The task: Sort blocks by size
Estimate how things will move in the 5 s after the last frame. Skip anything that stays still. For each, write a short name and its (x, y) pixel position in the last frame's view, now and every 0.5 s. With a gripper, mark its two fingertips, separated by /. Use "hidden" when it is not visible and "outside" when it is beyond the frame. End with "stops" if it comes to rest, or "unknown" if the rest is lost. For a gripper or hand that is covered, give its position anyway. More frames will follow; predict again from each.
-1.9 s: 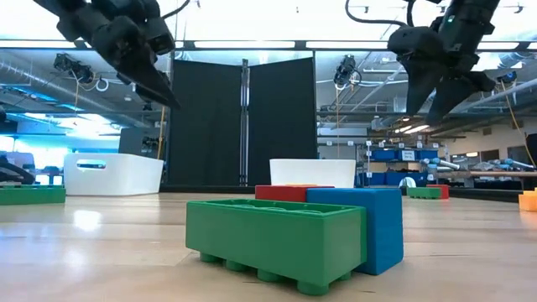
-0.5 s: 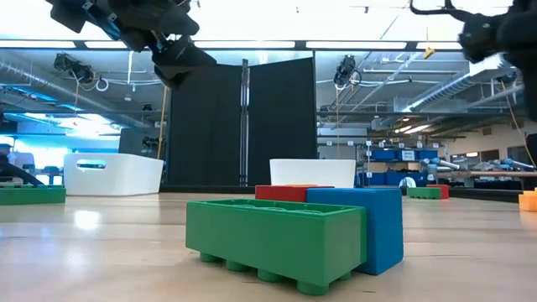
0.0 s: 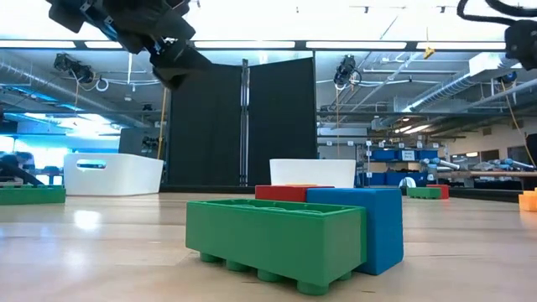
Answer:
long orange brick: hidden hidden hidden hidden hidden hidden hidden hidden (450, 111) (380, 96) (317, 112)
robot's left gripper: (209, 68)/(191, 37) (199, 59)/(173, 23) (199, 59)/(173, 23) (200, 58)/(172, 24) (200, 58)/(172, 25) (201, 58)/(173, 25) (201, 58)/(173, 25) (207, 54)/(182, 21) (228, 40)/(213, 7) (231, 74)/(226, 51) (200, 59)/(193, 37)
robot's right gripper: outside outside outside outside outside outside outside outside (444, 105)/(455, 110) (366, 91)/(374, 96) (305, 104)/(313, 106)

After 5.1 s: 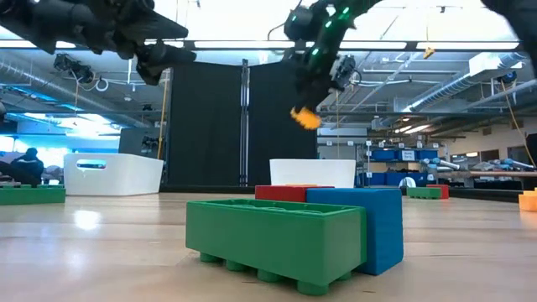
robot's left gripper: (195, 55)/(187, 34) (183, 59)/(175, 40) (177, 60)/(167, 41) (177, 58)/(165, 38) (176, 58)/(165, 37) (177, 60)/(168, 38) (178, 62)/(171, 43) (182, 52)/(176, 34) (181, 59)/(181, 47) (180, 51)/(179, 37) (166, 71)/(166, 57)
robot's right gripper: (297, 113)/(305, 115) (286, 164)/(295, 166) (289, 172)/(298, 172) (287, 172)/(301, 172) (287, 169)/(305, 170) (290, 120)/(307, 123) (313, 98)/(328, 103) (362, 91)/(376, 103) (390, 116)/(404, 133) (387, 113)/(400, 130) (375, 100)/(388, 121)

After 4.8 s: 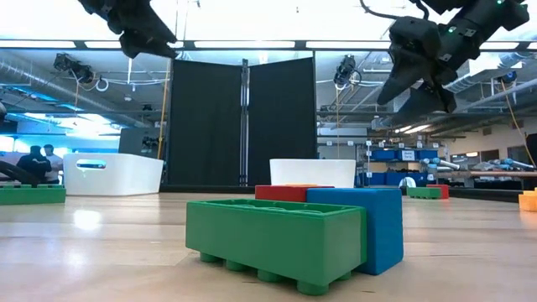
robot's left gripper: (176, 57)/(176, 44) (166, 73)/(169, 54) (179, 75)/(182, 58) (216, 88)/(218, 75) (220, 84)/(212, 73) (245, 67)/(243, 55) (279, 104)/(296, 89) (292, 141)/(324, 127) (287, 164)/(324, 154) (274, 177)/(310, 172) (281, 184)/(317, 179)
robot's right gripper: (379, 105)/(392, 124) (371, 97)/(384, 118) (367, 92)/(380, 115) (367, 92)/(380, 115) (368, 90)/(380, 114) (371, 87)/(380, 112) (375, 85)/(382, 111) (375, 86)/(383, 111) (377, 88)/(384, 112) (398, 88)/(402, 111) (406, 83)/(409, 107)

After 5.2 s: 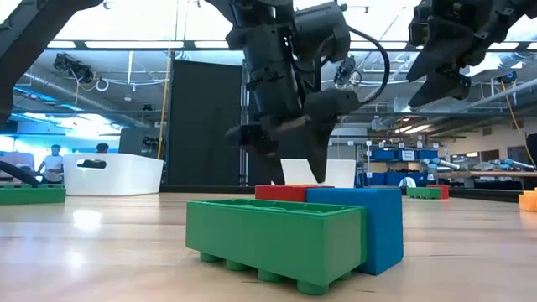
small orange brick: (301, 196) (301, 196) (293, 176) (267, 138) (191, 104) (131, 133) hidden hidden hidden hidden hidden
robot's left gripper: (281, 188)/(317, 183) (285, 201)/(314, 198) (286, 199)/(300, 198) (260, 135)/(270, 133) (180, 102)/(186, 104) (121, 144)/(129, 144) (119, 168)/(128, 169) (114, 180)/(123, 182) (116, 180)/(129, 182) (113, 176)/(124, 179) (131, 138)/(143, 137)
robot's right gripper: (409, 81)/(411, 106) (410, 80)/(412, 105) (410, 80)/(412, 105) (406, 79)/(409, 104) (395, 74)/(402, 100) (380, 64)/(390, 90) (369, 58)/(380, 85) (360, 62)/(372, 89) (355, 70)/(369, 96) stops

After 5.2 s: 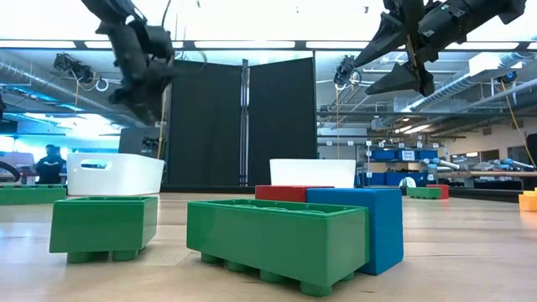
robot's left gripper: (151, 123)/(160, 118) (168, 104)/(176, 96) (191, 86)/(198, 74) (212, 56)/(210, 43) (225, 35)/(219, 16) (236, 47)/(232, 26) (232, 54)/(226, 35) (184, 44)/(170, 30) (163, 49)/(146, 36) (165, 47)/(148, 34) (166, 45)/(149, 32)
robot's right gripper: (354, 68)/(366, 93) (355, 69)/(365, 92) (355, 69)/(365, 92) (364, 70)/(362, 85) (380, 87)/(379, 99) (369, 82)/(367, 92) (449, 131)/(466, 131) (513, 148)/outside outside (529, 195)/outside (530, 197)/outside

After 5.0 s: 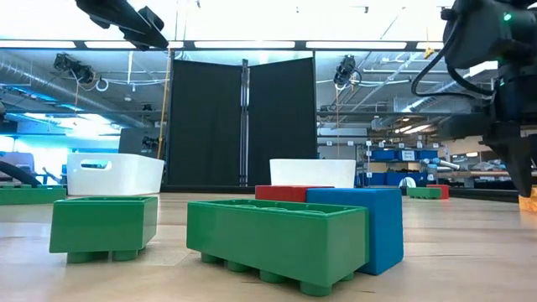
small orange brick: (534, 198) (502, 187) (397, 120) (313, 54) (296, 27) (291, 11) (289, 7) (289, 8) stops
robot's left gripper: (166, 45)/(149, 32) (168, 44)/(152, 30) (196, 21)/(186, 7) (240, 38)/(235, 26) (278, 20)/(280, 9) (286, 22)/(289, 11) (285, 16)/(289, 7) (285, 21)/(289, 14) (285, 21)/(288, 16) stops
robot's right gripper: (530, 197)/outside (521, 201)/outside (385, 120)/(398, 128) (299, 35)/(305, 48) (291, 6)/(294, 22) outside/(290, 10) (287, 2)/(289, 18) outside/(288, 16) (286, 2)/(288, 18) (286, 0)/(289, 21) outside/(289, 27)

